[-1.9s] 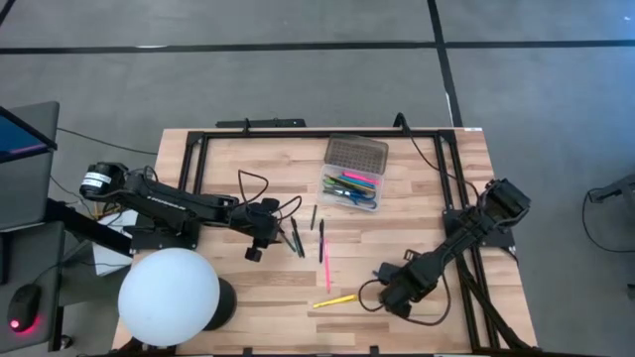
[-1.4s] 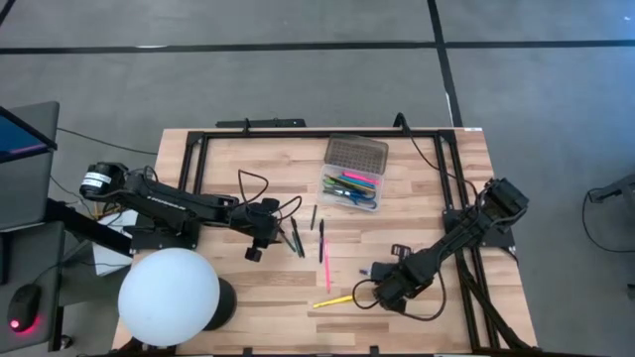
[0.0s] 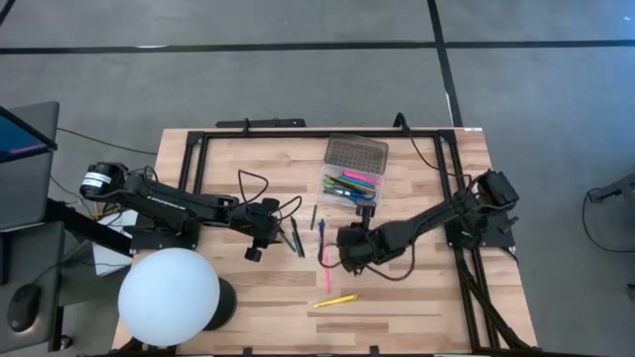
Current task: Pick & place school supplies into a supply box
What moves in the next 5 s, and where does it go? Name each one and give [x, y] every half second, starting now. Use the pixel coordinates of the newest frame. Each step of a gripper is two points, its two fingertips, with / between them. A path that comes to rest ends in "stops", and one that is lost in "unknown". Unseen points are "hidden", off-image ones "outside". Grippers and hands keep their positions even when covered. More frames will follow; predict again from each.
orange pen: [342, 244] hidden hidden hidden [348, 195] stops
robot's right gripper: [346, 228]/[346, 228] [349, 193]/[349, 193] [345, 184]/[345, 184] [345, 185]/[346, 183] [344, 188]/[346, 184] [364, 190]/[365, 186] [365, 228]/[366, 224] [385, 268]/[386, 264] [382, 270]/[383, 265] stops

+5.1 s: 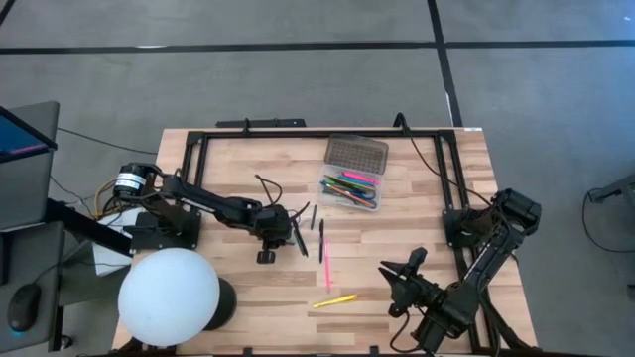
teal crayon: [283, 240] [283, 240] [283, 240] [283, 240] [283, 242] [284, 247] [294, 242] [316, 212] [325, 207] [334, 201] [342, 195]
robot's left gripper: [279, 242]/[279, 245] [280, 242]/[280, 243] [280, 241]/[280, 243] [280, 242]/[280, 243] [282, 247]/[282, 248] [285, 248]/[284, 250] [298, 246]/[298, 248] [319, 211]/[319, 212] [328, 195]/[328, 196] [349, 188]/[349, 190] [349, 185]/[349, 188]

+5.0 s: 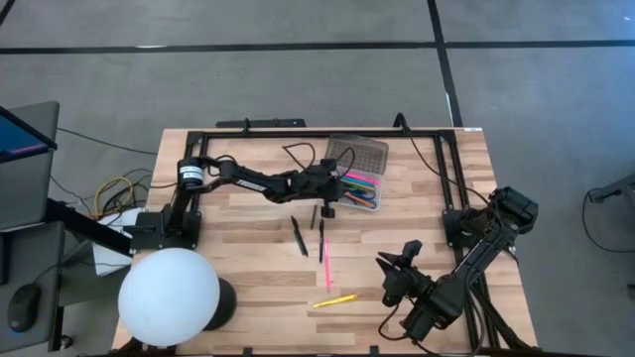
robot's left gripper: [349, 185]/[349, 188] [343, 187]/[343, 190] [318, 209]/[317, 211] [297, 229]/[296, 232] [291, 235]/[290, 238] [283, 242]/[283, 244] [273, 241]/[272, 244] stops
robot's right gripper: [377, 258]/[378, 253] [376, 258]/[378, 253] [376, 257]/[378, 253] [373, 249]/[375, 245] [372, 251]/[374, 246] [344, 285]/[343, 280] [334, 294]/[333, 288] [335, 303]/[333, 297] [332, 307]/[330, 301] [334, 307]/[332, 301] [338, 299]/[337, 294]

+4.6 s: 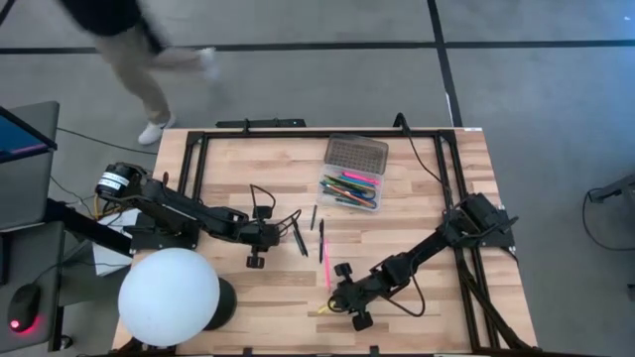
robot's right gripper: [334, 306]/[332, 300] [340, 296]/[339, 291] [341, 292]/[341, 291] stops

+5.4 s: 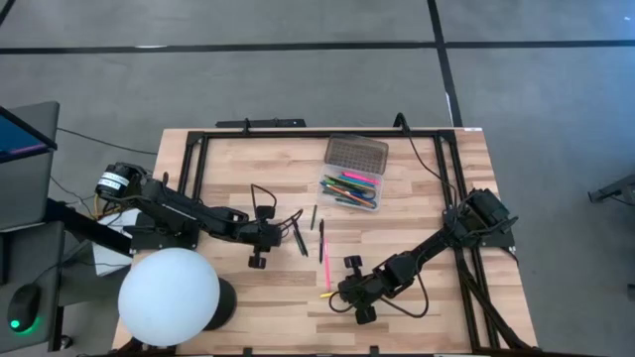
yellow pen: [341, 293] [341, 293] [341, 293] [342, 291] [342, 277] [338, 245] [342, 199] [350, 187] [349, 192] stops
robot's left gripper: [279, 239]/[279, 242] [280, 239]/[279, 242] [280, 239]/[279, 242] [280, 239]/[279, 242] [281, 239]/[280, 242] [281, 239]/[280, 243] [283, 240]/[282, 243] [283, 240]/[282, 243] [283, 240]/[282, 243] [283, 240]/[282, 243] [292, 241]/[292, 244]
robot's right gripper: [342, 291]/[342, 289] [342, 291]/[342, 289] [342, 292]/[341, 289] [342, 292]/[341, 289] [340, 285]/[340, 283] [336, 242]/[336, 240] [339, 201]/[339, 199] [351, 187]/[352, 185] [354, 186]/[355, 183] [351, 189]/[354, 183] [348, 218]/[350, 212]

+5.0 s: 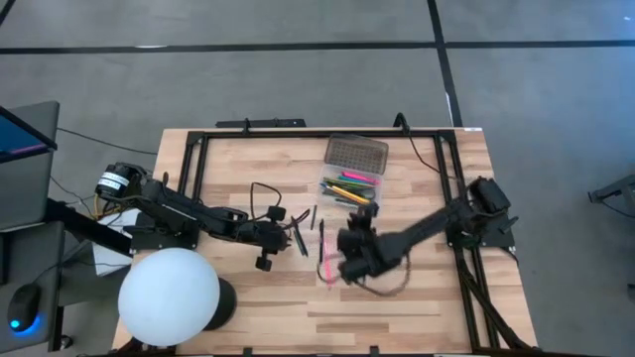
thick black pen: [300, 236] [300, 236] [300, 236] [300, 236] [308, 234] [307, 227] stops
robot's left gripper: [292, 241]/[292, 244] [296, 226]/[295, 229] [293, 219]/[292, 221] [297, 224]/[295, 226] [302, 224]/[301, 226] [291, 223]/[290, 226] stops
robot's right gripper: [348, 218]/[350, 212] [356, 280]/[356, 273] [354, 283]/[355, 277] stops

